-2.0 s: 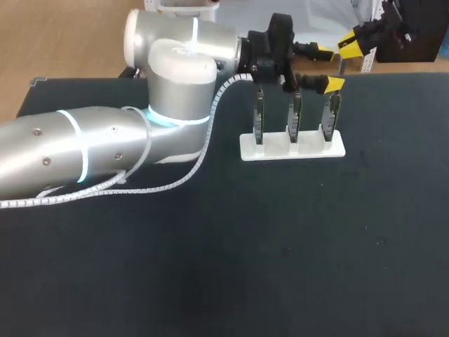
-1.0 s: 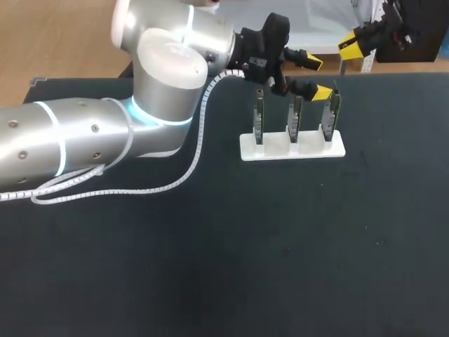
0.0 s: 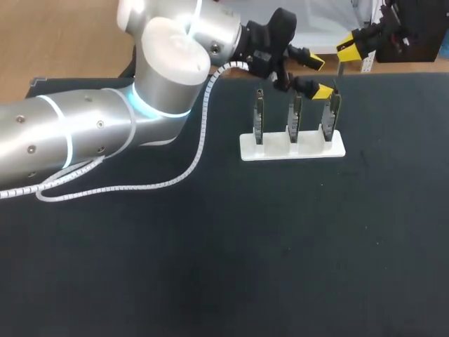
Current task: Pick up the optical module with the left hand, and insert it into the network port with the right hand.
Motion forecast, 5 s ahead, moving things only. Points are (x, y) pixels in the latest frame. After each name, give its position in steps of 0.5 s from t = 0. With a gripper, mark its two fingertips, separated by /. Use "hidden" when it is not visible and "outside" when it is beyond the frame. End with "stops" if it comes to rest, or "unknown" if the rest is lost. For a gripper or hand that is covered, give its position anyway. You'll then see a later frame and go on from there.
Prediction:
small silver optical module: (341, 65) (342, 65) (342, 66) (344, 72) (342, 76) (339, 79) (337, 81) stops
robot's right gripper: (339, 55)/(338, 51) (339, 56)/(338, 52) (339, 57)/(338, 52) (342, 64)/(340, 60) (342, 69)/(341, 65) (339, 71)/(337, 67) (336, 74)/(334, 70) (335, 73)/(334, 69) (336, 75)/(334, 71) (337, 76)/(334, 67) (348, 78)/(339, 53)

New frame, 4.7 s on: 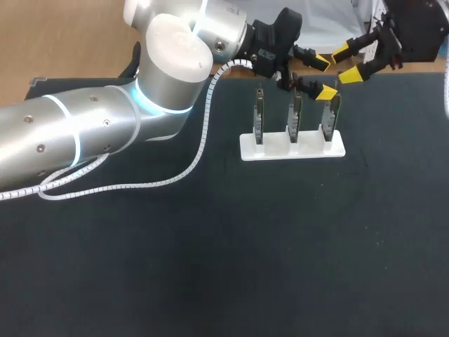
small silver optical module: (337, 84) (337, 84) (337, 84) (337, 84) (337, 84) (337, 84) (337, 86) (337, 90) (336, 92) stops
robot's right gripper: (340, 77)/(334, 60) (351, 76)/(341, 51) (348, 65)/(343, 52) (339, 63)/(339, 63) (337, 66)/(337, 66) (337, 69)/(337, 69) (337, 75)/(337, 75) (336, 79)/(336, 79) (337, 83)/(337, 83) (335, 86)/(335, 86) (334, 87)/(334, 87)

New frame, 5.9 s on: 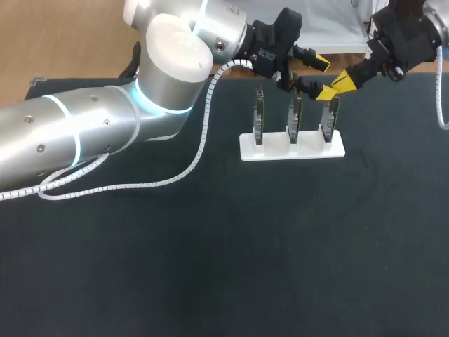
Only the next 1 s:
robot's right gripper: (334, 89)/(334, 89) (333, 83)/(333, 83) (338, 75)/(338, 75)

